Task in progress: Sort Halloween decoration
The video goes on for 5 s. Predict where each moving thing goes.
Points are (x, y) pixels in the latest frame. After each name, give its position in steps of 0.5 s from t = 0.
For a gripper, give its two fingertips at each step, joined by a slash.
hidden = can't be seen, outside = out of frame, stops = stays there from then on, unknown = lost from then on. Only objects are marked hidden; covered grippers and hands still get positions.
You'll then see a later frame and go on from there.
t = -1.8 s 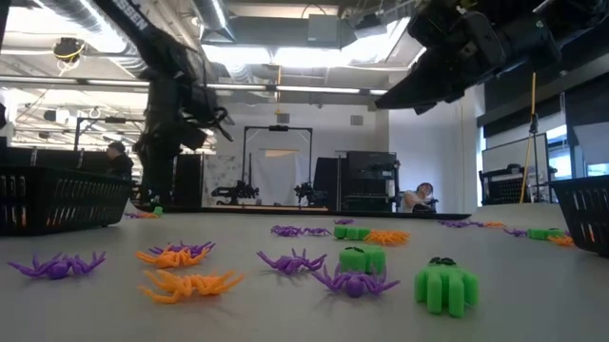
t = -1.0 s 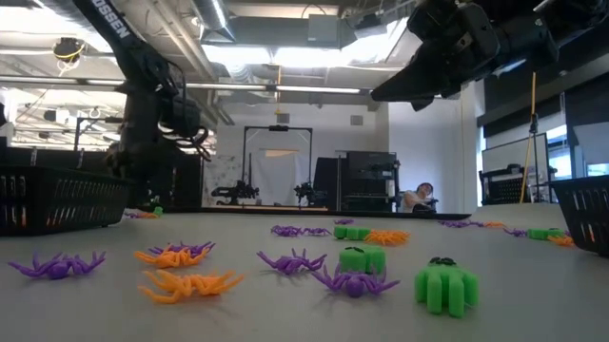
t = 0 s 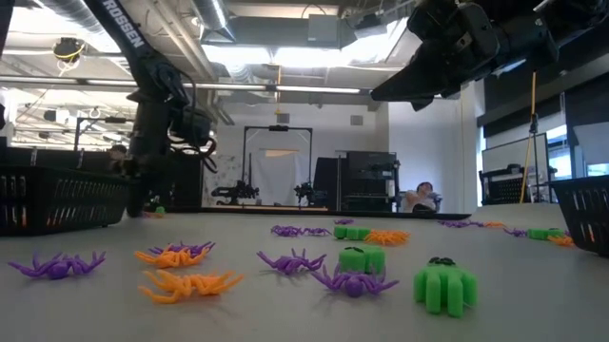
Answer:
orange toy spider: (152, 215) (164, 215) (177, 215) (187, 215) stops
robot's left gripper: (133, 215)/(134, 216) (140, 179)/(140, 179) (36, 93)/(36, 93) outside outside (127, 120)/(124, 117) (154, 163)/(159, 163) (150, 195)/(154, 196) (135, 216)/(140, 218) (138, 217)/(140, 218) (146, 186)/(146, 186)

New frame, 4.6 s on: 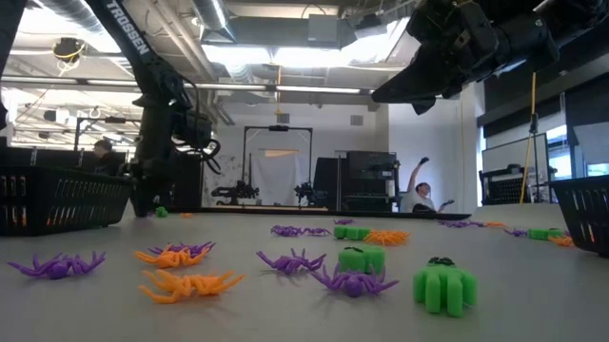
purple toy spider: (58, 266) (58, 266) (58, 266) (58, 266) (58, 266) (58, 266) (58, 266) (58, 261) (58, 254) (63, 249) (72, 245)
robot's left gripper: (140, 217)/(140, 217) (140, 172)/(140, 172) (30, 93)/(30, 93) outside outside (123, 89)/(113, 67) (107, 179)/(80, 160) (70, 237)/(35, 233) (55, 237)/(13, 234) (55, 277)/(14, 281) (57, 266)/(57, 266)
robot's right gripper: (373, 97)/(373, 98) (372, 95)/(372, 95) (367, 81)/(367, 81) (364, 73)/(364, 74) stops

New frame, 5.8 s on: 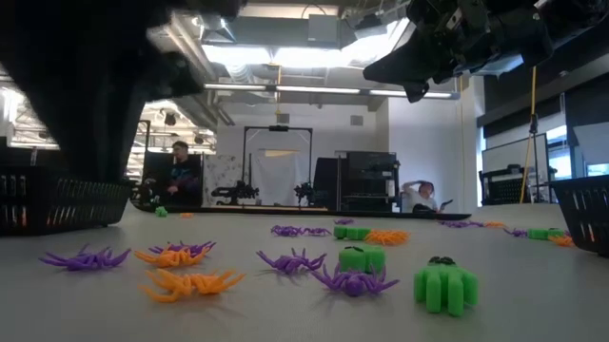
purple toy spider: (86, 259) (86, 259) (92, 259) (98, 258) (62, 150) (41, 85) hidden hidden hidden hidden hidden
robot's left gripper: (108, 180)/(92, 177) (115, 240)/(67, 243) (119, 267)/(72, 276) (98, 273)/(85, 275) (104, 174)/(104, 174) outside outside outside (200, 1)/outside (201, 168)/(193, 153) (191, 253)/(179, 250)

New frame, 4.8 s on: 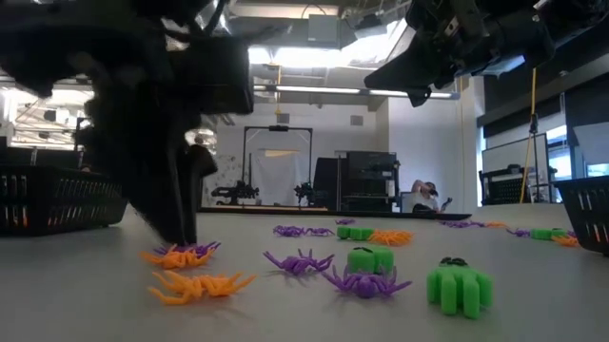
purple toy spider: (187, 251) (194, 252) (194, 252) (198, 253) (209, 255) (217, 251) (216, 246) (213, 241) (218, 243) hidden hidden
robot's left gripper: (187, 245)/(176, 241) (194, 253)/(180, 252) (215, 232)/(198, 232) (203, 235)/(187, 235) (201, 261)/(192, 262) (213, 253)/(212, 253) (220, 151)/(220, 151) (207, 230)/(193, 234) (202, 254)/(195, 257) (211, 213)/(211, 213) outside

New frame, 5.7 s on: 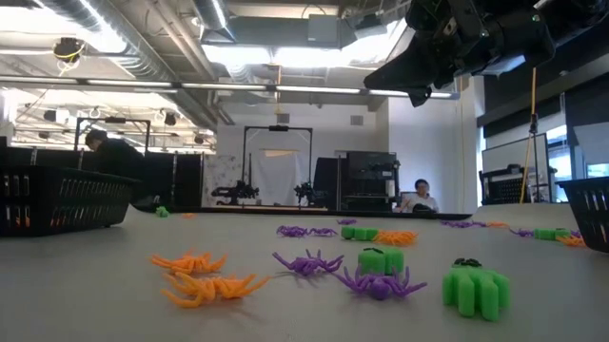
purple toy spider: (581, 234) (581, 234) (581, 234) (581, 234) (581, 234) (581, 234) (581, 234) (581, 234) (579, 233) (519, 201) (408, 125)
robot's left gripper: outside outside (225, 8)/outside (273, 29)/(273, 21) (276, 36)/(276, 28) (279, 42)/(280, 36) (280, 47)/(281, 42) (280, 47)/(281, 42) (280, 47)/(281, 42) (280, 47)/(281, 41) (295, 57)/(295, 52)
robot's right gripper: (365, 83)/(365, 83) (366, 84)/(366, 84) (368, 91)/(367, 91) (417, 160)/(417, 160) (493, 189)/(493, 189) (539, 191)/(539, 191) (564, 190)/(563, 190) (597, 237)/(605, 232) (586, 245)/(590, 243) (535, 211)/(536, 211) (398, 111)/(398, 112)

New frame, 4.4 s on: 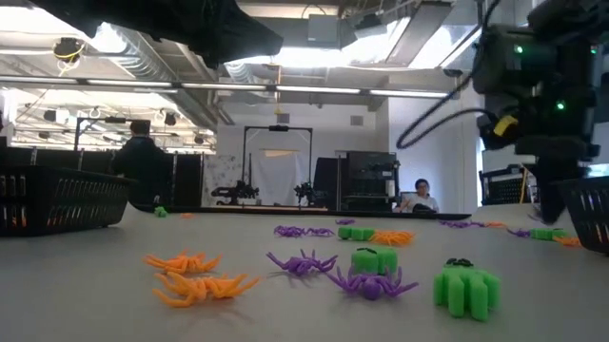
purple toy spider: (543, 217) (422, 139) (353, 70) (338, 87) (339, 81) (338, 81) hidden hidden hidden hidden hidden
robot's left gripper: (280, 47)/(281, 42) (288, 52)/(287, 46) (322, 55)/(322, 48) (335, 90)/(336, 76) (336, 85)/(336, 73) (336, 79)/(336, 79) (274, 75)/(274, 75) (11, 41)/(11, 41) outside outside outside
robot's right gripper: (549, 222)/(550, 222) (423, 142)/(423, 143) (357, 77)/(356, 79) (340, 91)/(339, 93) (336, 83)/(335, 85) (336, 83)/(334, 89) (354, 83)/(347, 108) (350, 76)/(343, 100) (349, 78)/(343, 101) (347, 81)/(342, 103) (345, 82)/(342, 104)

